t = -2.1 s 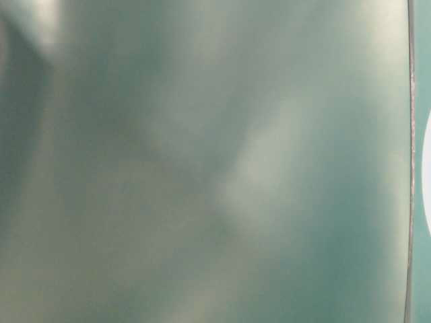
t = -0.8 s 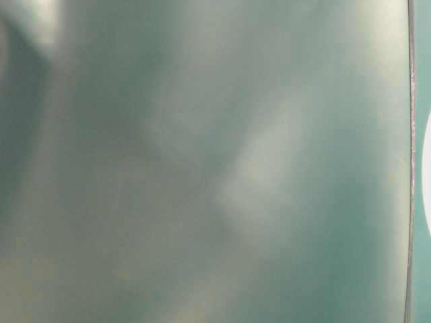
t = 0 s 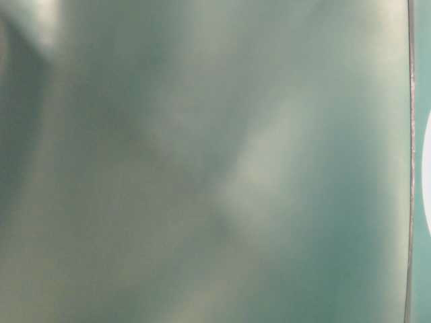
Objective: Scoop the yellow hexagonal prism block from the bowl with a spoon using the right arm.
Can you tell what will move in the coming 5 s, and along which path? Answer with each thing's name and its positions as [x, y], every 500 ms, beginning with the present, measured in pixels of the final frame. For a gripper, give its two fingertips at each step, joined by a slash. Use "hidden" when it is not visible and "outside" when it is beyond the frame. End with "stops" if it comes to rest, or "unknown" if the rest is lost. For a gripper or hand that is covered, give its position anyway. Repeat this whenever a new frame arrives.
red plastic spoon: hidden hidden hidden hidden hidden hidden hidden hidden [409, 32] [394, 60] [403, 69]
robot's right gripper: outside outside outside outside outside outside outside outside outside/[370, 14] [365, 35]/[362, 44] [388, 63]/[382, 71]

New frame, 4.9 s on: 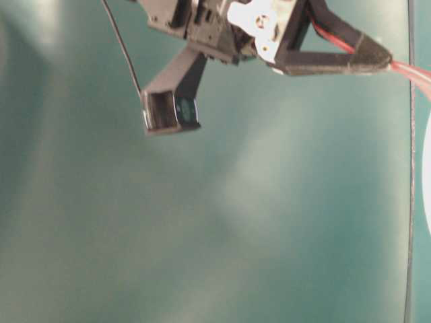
red plastic spoon: [399, 68] [418, 73] [424, 82] [427, 99] [423, 110] [412, 120] [401, 130] [417, 106] [429, 99] hidden hidden
robot's right gripper: [388, 55]/[382, 64] [424, 67]/[413, 74] outside/[430, 91] outside outside outside/[420, 153] [388, 134]/[381, 132] [402, 99]/[395, 96] outside outside/[429, 140] [426, 178]/[417, 168]

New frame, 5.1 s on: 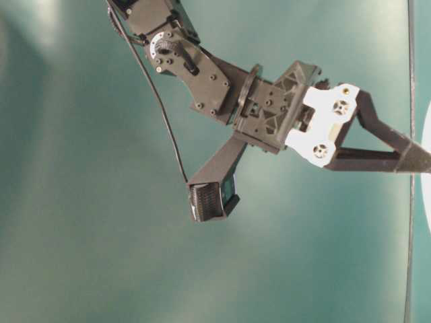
red plastic spoon: hidden [416, 171] [408, 170] [402, 157] [397, 115] [406, 102] [421, 114] [426, 128] [426, 146] [421, 171] [418, 169]
robot's right gripper: [425, 179]/[416, 168] [413, 186]/[405, 175] [391, 173]/[388, 162] [378, 166]/[376, 156] [361, 111]/[361, 106] [397, 95]/[391, 92] [426, 120]/[417, 114] [429, 139]/[419, 131] outside/[423, 152] [419, 189]/[412, 176] [413, 185]/[407, 172]

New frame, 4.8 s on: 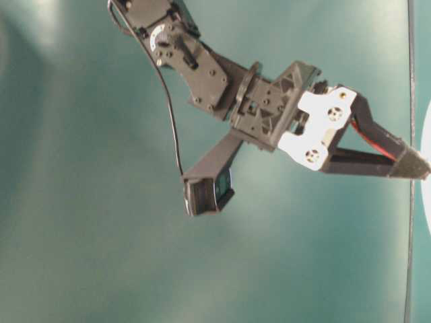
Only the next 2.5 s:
red plastic spoon: [421, 170] [412, 167] [390, 180] [357, 165] [323, 151] [303, 142]
yellow hexagonal prism block: hidden hidden [408, 242] [369, 220] [330, 197] [306, 184]
robot's right gripper: [419, 186]/[412, 173] [408, 180]/[403, 168] [368, 166]/[368, 156] [291, 125]/[299, 123] [286, 111]/[292, 111] [273, 112]/[280, 113]

